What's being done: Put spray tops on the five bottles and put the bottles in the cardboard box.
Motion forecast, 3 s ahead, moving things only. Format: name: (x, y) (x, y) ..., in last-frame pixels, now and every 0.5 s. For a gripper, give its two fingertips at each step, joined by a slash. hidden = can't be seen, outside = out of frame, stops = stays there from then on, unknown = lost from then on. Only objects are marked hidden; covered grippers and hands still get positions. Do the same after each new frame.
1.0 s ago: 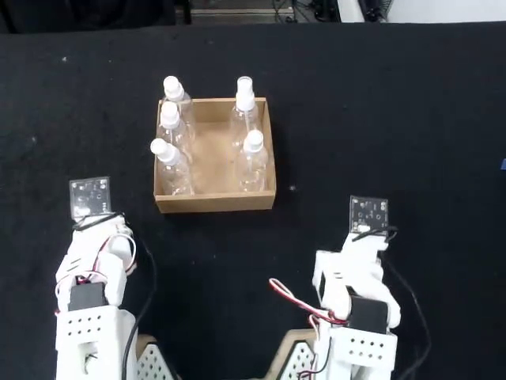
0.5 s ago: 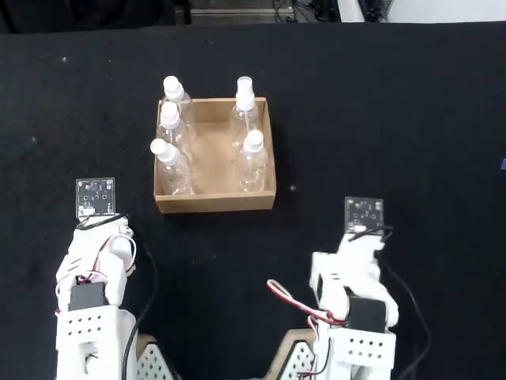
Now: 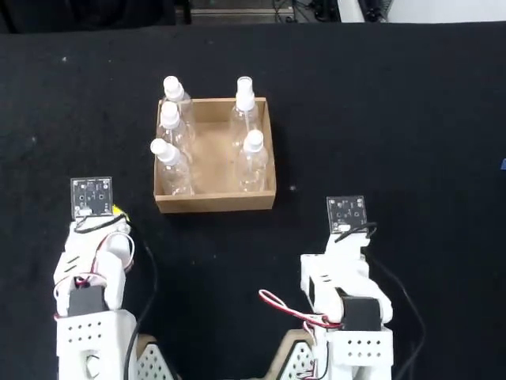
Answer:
left gripper: (106, 203)/(99, 203) (101, 184)/(94, 186) (104, 217)/(96, 217) (110, 252)/(103, 252) (112, 259)/(105, 260) stops

